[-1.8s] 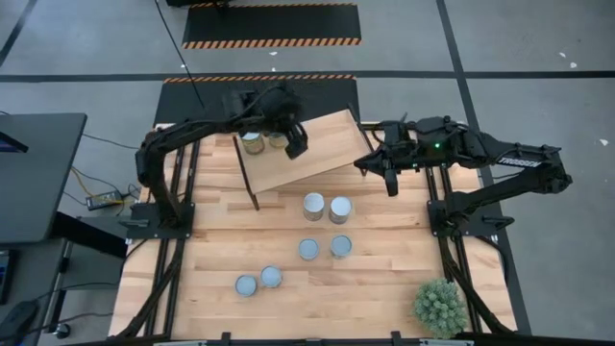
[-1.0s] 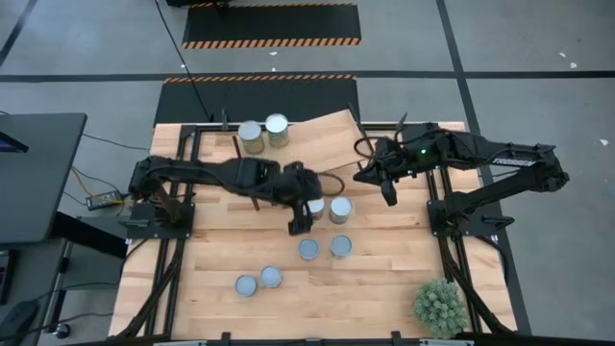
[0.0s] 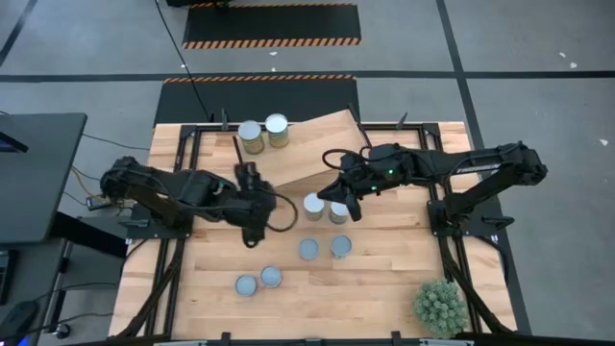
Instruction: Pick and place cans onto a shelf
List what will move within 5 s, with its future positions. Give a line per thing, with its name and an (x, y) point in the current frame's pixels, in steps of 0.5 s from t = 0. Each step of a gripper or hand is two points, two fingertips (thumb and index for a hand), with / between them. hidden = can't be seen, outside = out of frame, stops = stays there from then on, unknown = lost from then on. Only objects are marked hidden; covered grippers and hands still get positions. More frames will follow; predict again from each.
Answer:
robot's left gripper: (268, 184)/(272, 208) (237, 182)/(241, 204) (224, 186)/(228, 202) (223, 196)/(225, 204) (226, 209)/(227, 210) (224, 205)/(225, 206) (225, 207)/(226, 207) (225, 207)/(225, 208) (225, 208)/(225, 209) (226, 212)/(227, 213) (226, 214)/(226, 214)
robot's right gripper: (317, 196)/(317, 195) (305, 193)/(305, 192) (300, 189)/(300, 189) (303, 190)/(303, 189) (281, 199)/(282, 198) (302, 211)/(305, 201) (313, 220)/(320, 203) (311, 215)/(320, 193) (305, 211)/(316, 190) stops

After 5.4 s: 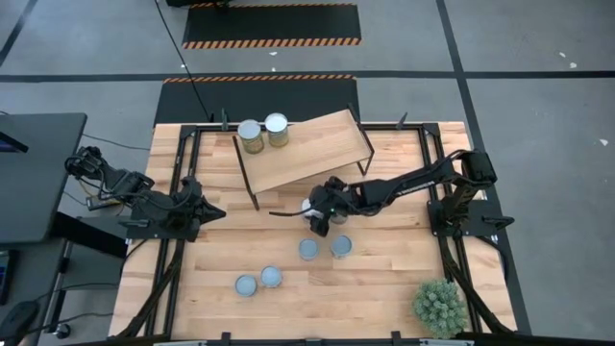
tall can with brown label: (311, 210) (311, 210) (310, 210) (309, 210) (308, 210) (314, 168) (317, 136) (310, 125) (302, 123) (299, 124) (297, 128)
hand on the right: outside outside outside outside outside outside outside outside (369, 340)/(367, 330) (365, 339)/(360, 329) (357, 340)/(338, 320)
robot's left gripper: (226, 214)/(226, 215) (226, 215)/(226, 216) (226, 215)/(226, 216) (226, 215)/(226, 215) (227, 215)/(227, 216) (228, 199)/(228, 200) (226, 181)/(226, 182) stops
robot's right gripper: (306, 216)/(315, 196) (309, 216)/(315, 198) (300, 220)/(304, 201) (302, 222)/(304, 202) (309, 213)/(311, 193) (311, 170)/(312, 148) (321, 136)/(323, 118) (308, 125)/(310, 107) (300, 127)/(299, 109) (299, 128)/(298, 110) (297, 132)/(295, 111)

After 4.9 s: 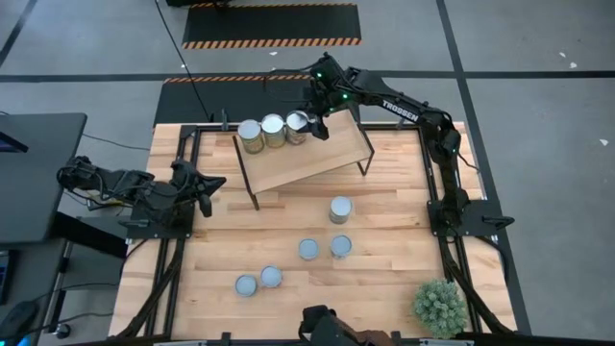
hand on the right: (357, 340)/(339, 321) (358, 340)/(335, 318) (358, 341)/(348, 321) (357, 342)/(355, 322) (355, 341)/(347, 318) (355, 342)/(351, 322) outside outside outside outside outside
robot's left gripper: (226, 179)/(226, 179) (226, 179)/(227, 179) (227, 183)/(228, 183) (227, 183)/(228, 183) (228, 186)/(228, 186) (228, 186)/(228, 186) (228, 186)/(228, 187) (228, 190)/(228, 191) (227, 193)/(228, 195) stops
robot's right gripper: (297, 132)/(295, 112) (297, 131)/(295, 110) (303, 123)/(304, 101) (312, 137)/(314, 119) (304, 128)/(306, 113) (306, 130)/(308, 116) (315, 153)/(316, 139) (317, 198)/(317, 182) (319, 208)/(322, 190) (303, 209)/(306, 189) (317, 219)/(321, 200)

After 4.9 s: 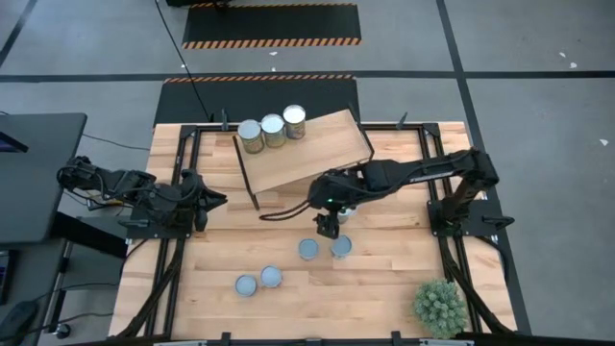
tall can with dark label: (339, 210) (339, 210) (339, 210) (339, 210) (339, 210) (339, 210) (339, 210) (339, 210) (338, 204) (336, 193) (334, 182)
robot's right gripper: (314, 220)/(318, 201) (325, 217)/(331, 199) (327, 220)/(334, 197) (328, 220)/(332, 196) (332, 216)/(334, 190) (334, 219)/(338, 195) (336, 219)/(339, 195) (337, 219)/(340, 198) (336, 216)/(338, 198) (334, 208)/(335, 189) (334, 185)/(337, 165)

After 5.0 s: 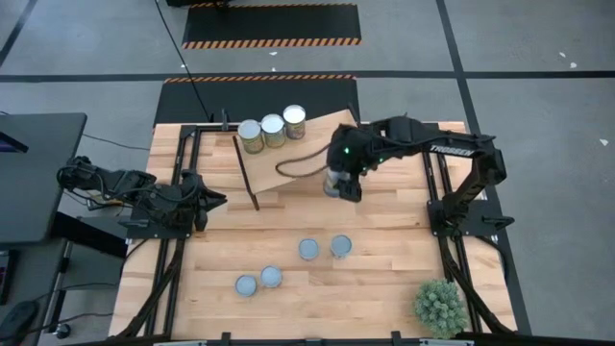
tall can with dark label: (334, 182) (335, 138) (324, 117) (319, 117) (319, 120) (320, 123) (321, 121) (322, 118) (319, 117) stops
hand on the right: outside outside (381, 340)/(371, 313) (376, 337)/(362, 309) (376, 339)/(366, 311) (377, 342)/(371, 314) (383, 341)/(381, 309) (390, 335)/(390, 305) (389, 333)/(386, 302) stops
robot's right gripper: (334, 185)/(337, 165) (334, 144)/(338, 126) (324, 126)/(324, 107) (318, 126)/(318, 107) (317, 130)/(318, 108) (322, 132)/(324, 109) (329, 128)/(332, 106) (337, 127)/(341, 104) (333, 114)/(337, 96) (328, 109)/(333, 92) (327, 107)/(332, 91)

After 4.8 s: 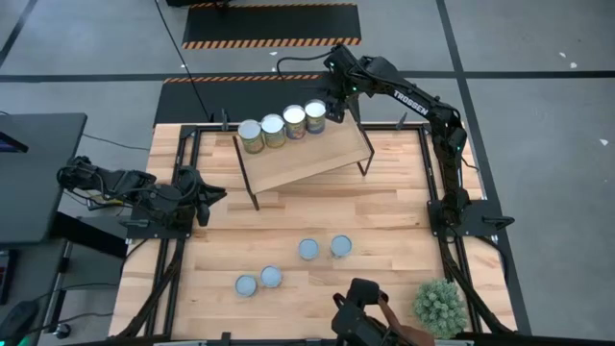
robot's left gripper: (226, 190)/(227, 193) (226, 190)/(227, 193) (225, 190)/(227, 193) (225, 192)/(227, 195) (225, 194)/(226, 197) (226, 197)/(227, 200) (233, 238)/(232, 242) (244, 261)/(242, 277) (245, 268)/(247, 288) (243, 270)/(248, 295) (237, 266)/(244, 292)
robot's right gripper: (327, 107)/(332, 91) (333, 114)/(338, 97) (332, 145)/(336, 129) (314, 204)/(315, 186) (315, 237)/(317, 216) (326, 250)/(327, 229) (340, 245)/(340, 224) (357, 242)/(358, 221) (374, 238)/(373, 217) (371, 236)/(370, 215) (369, 233)/(368, 211)

